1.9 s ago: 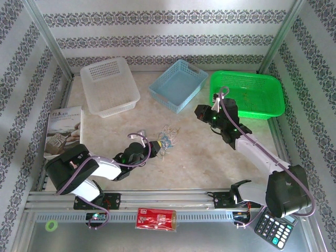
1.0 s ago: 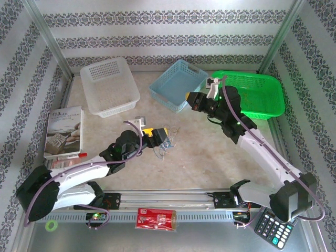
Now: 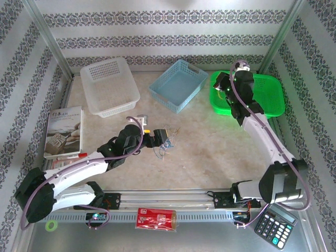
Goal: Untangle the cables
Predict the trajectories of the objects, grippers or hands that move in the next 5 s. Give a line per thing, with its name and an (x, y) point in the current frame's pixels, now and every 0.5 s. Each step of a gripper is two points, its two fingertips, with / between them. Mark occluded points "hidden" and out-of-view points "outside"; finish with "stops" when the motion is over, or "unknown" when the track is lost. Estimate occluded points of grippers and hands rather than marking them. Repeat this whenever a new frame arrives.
yellow cable: (220, 93) (225, 95) (227, 97) (226, 98) stops
robot's left gripper: (150, 131)/(166, 132) (151, 127)/(166, 127) (150, 128)/(165, 127) (146, 133)/(161, 130) (145, 135)/(159, 133) (143, 135)/(155, 135) (146, 137)/(154, 138) (150, 135)/(157, 136) (150, 135)/(155, 136) (150, 138)/(154, 138) (152, 135)/(152, 135)
robot's right gripper: (221, 75)/(221, 75) (237, 72)/(242, 76) (220, 72)/(227, 76) (188, 98)/(195, 99) (177, 120)/(185, 119) (174, 136)/(181, 136) (177, 139)/(184, 140) (176, 137)/(182, 138) (176, 137)/(182, 137) (175, 136)/(181, 137) (172, 136)/(178, 136)

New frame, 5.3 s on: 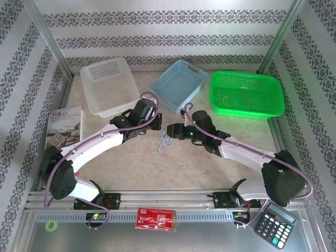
blue cable: (165, 136) (167, 132) (170, 120) (170, 106) (162, 91) (153, 73) (133, 69) (113, 67) (107, 84) (107, 98) (107, 98)
blue cable: (164, 142) (168, 139) (171, 131) (177, 129) (180, 132) (181, 134) (181, 139) stops
white cable: (165, 138) (168, 138) (168, 134) (172, 134) (175, 136) stops
robot's left gripper: (160, 119)/(160, 119) (165, 116)/(165, 116) (168, 104)/(168, 104) (166, 85)/(166, 85) (146, 61)/(146, 61) (131, 37)/(131, 37) (112, 34)/(112, 34) (93, 39)/(93, 39) (93, 51)/(93, 51) (94, 66)/(109, 56) (123, 58)/(135, 47)
robot's right gripper: (166, 129)/(172, 128) (163, 125)/(169, 122) (167, 123)/(172, 122) (175, 128)/(179, 128) (179, 131)/(184, 132) (180, 132)/(186, 133) (179, 127)/(186, 129) (184, 122)/(194, 124) (187, 120)/(199, 124) (183, 122)/(194, 125) (181, 123)/(190, 124)

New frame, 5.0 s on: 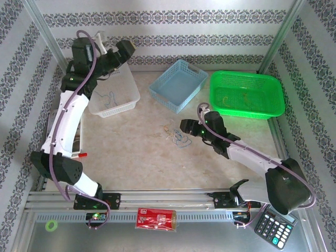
blue cable: (181, 139) (181, 139) (181, 139) (181, 138) (180, 138) (178, 135) (177, 129) (177, 124) stops
robot's left gripper: (120, 58)/(133, 47) (148, 61)/(159, 48) (151, 57)/(162, 45) (154, 57)/(164, 45) (139, 80)/(150, 69) (132, 91)/(145, 83) (144, 112)/(155, 107) (158, 110)/(165, 110) (171, 108)/(175, 110) (174, 109)/(177, 110) (175, 110)/(178, 111)
robot's right gripper: (181, 123)/(190, 124) (181, 134)/(190, 134) (188, 139)/(193, 139) (189, 141)/(193, 142) (190, 140)/(190, 141) (189, 131)/(189, 131) (186, 116)/(186, 116) (181, 110)/(181, 110) (178, 108)/(178, 108) stops

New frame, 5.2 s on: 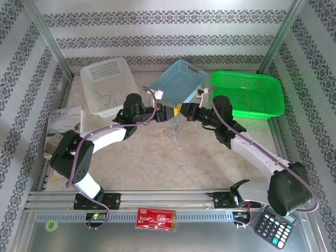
blue cable: (176, 122) (176, 122) (176, 123) (176, 123) (177, 124) (177, 124) (177, 121) (176, 117) (176, 112) (175, 108) (175, 107)
yellow cable: (167, 133) (166, 134) (166, 134) (166, 134) (166, 134) (166, 134) (166, 135) (167, 137) (168, 141) (170, 144) (170, 144)
robot's left gripper: (176, 110)/(178, 111) (174, 112)/(178, 114) (177, 113)/(179, 114) (178, 112)/(179, 113) (179, 112)/(179, 112) (179, 112)/(179, 112) (179, 106)/(179, 106) (180, 102)/(180, 102) (178, 82)/(178, 82) stops
robot's right gripper: (178, 106)/(178, 106) (178, 106)/(178, 106) (178, 107)/(178, 107) (177, 107)/(177, 107) (177, 107)/(177, 107) (184, 110)/(189, 111) (176, 123)/(183, 121) (174, 115)/(176, 114) (180, 126)/(183, 126) (182, 122)/(189, 121) (171, 104)/(179, 102)

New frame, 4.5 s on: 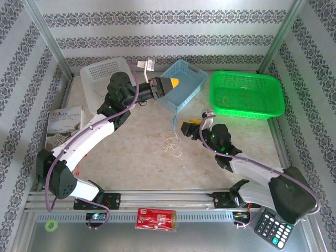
blue cable: (175, 108) (175, 106) (177, 94) (171, 86) (141, 68) (122, 61) (115, 67) (115, 69) (116, 80) (118, 88) (119, 89)
robot's left gripper: (178, 81)/(178, 81) (178, 81)/(178, 81) (176, 65)/(176, 65) (162, 51)/(162, 51) (131, 24)/(131, 24) (105, 14)/(105, 14) (99, 18)/(99, 18) (99, 23)/(99, 23) (104, 39)/(106, 38) (102, 59)/(115, 53) (103, 76)/(114, 68)
robot's right gripper: (182, 122)/(190, 120) (170, 104)/(178, 102) (175, 123)/(177, 123) (177, 128)/(183, 128) (179, 129)/(185, 130) (180, 128)/(187, 128) (183, 117)/(195, 117) (192, 119)/(208, 119) (195, 118)/(211, 120) (186, 123)/(199, 124) (186, 126)/(199, 129)

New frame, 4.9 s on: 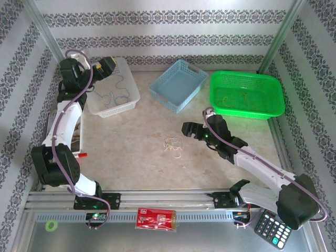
white cable: (173, 146) (173, 146) (173, 146) (173, 146) (173, 146) (172, 145) (171, 144) (170, 142) (172, 141) (175, 136) (175, 135)
robot's left gripper: (101, 67)/(113, 60) (115, 89)/(126, 82) (128, 109)/(141, 105) (125, 118)/(137, 112) (127, 119)/(139, 112) (140, 124)/(153, 120) (143, 124)/(156, 120) (143, 124)/(155, 119) (146, 122)/(158, 118) (153, 117)/(162, 115) (164, 123)/(173, 126)
robot's right gripper: (184, 125)/(199, 128) (187, 129)/(197, 132) (179, 129)/(189, 130) (173, 128)/(181, 126) (187, 135)/(195, 135) (183, 134)/(189, 135) (179, 138)/(179, 138) (172, 123)/(172, 123) (174, 120)/(174, 120) (176, 111)/(176, 111) (173, 111)/(173, 111)

